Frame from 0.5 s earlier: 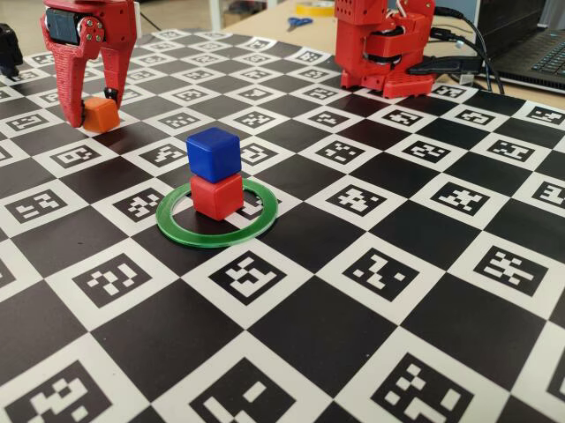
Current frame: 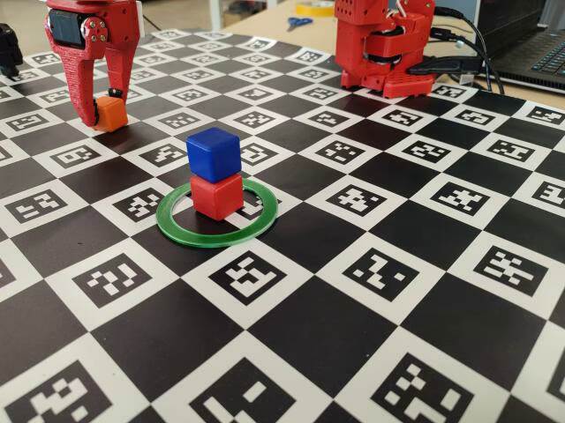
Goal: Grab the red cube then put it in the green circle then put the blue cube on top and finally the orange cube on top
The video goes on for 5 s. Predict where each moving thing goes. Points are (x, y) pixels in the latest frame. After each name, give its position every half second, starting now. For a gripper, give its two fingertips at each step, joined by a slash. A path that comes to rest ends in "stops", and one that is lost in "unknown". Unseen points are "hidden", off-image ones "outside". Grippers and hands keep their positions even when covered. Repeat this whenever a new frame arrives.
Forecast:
orange cube: (109, 114) (158, 77) (206, 40) (254, 4) (239, 37) (224, 71) (208, 105) (207, 105) (211, 113) (214, 115) (209, 119)
red robot gripper: (92, 124)/(119, 106) (140, 89)/(167, 73) (188, 54)/(216, 41) (237, 18)/(264, 9) (218, 51)/(251, 37) (200, 84)/(239, 66) (181, 116)/(226, 94) (179, 116)/(225, 94) (185, 125)/(229, 101) (188, 129)/(230, 105) (222, 70)/(244, 59)

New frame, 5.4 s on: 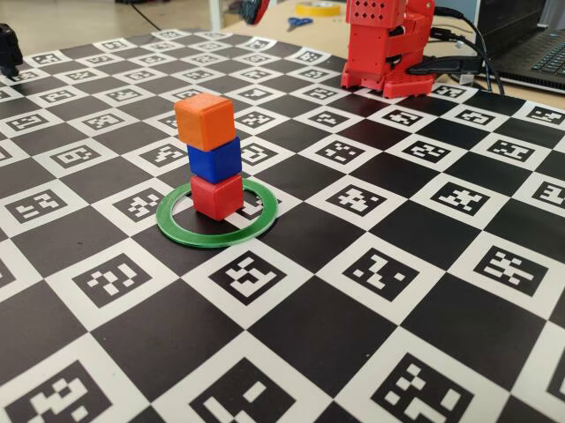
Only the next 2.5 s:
red robot gripper: (249, 23)/(255, 23) outside outside (281, 90)/(286, 91) (291, 107)/(298, 107) (298, 106)/(304, 106)

